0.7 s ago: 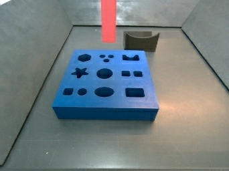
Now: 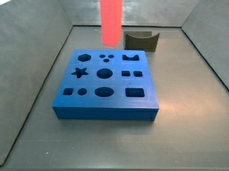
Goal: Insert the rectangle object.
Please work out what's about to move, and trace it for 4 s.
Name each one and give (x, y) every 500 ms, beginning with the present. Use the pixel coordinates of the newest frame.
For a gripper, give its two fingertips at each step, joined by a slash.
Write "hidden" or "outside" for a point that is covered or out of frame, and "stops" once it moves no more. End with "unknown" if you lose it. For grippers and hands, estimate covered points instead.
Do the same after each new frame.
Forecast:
red rectangular peg: (111, 9) (120, 15) (128, 22) (132, 32) (137, 42) (140, 54) (141, 64) (137, 73) (135, 78)
robot gripper: outside outside (137, 4)/(123, 0) (137, 21)/(131, 15) (139, 36)/(137, 30) (143, 50)/(141, 43) (143, 62)/(141, 55) (138, 71)/(137, 64) (135, 76)/(134, 69)

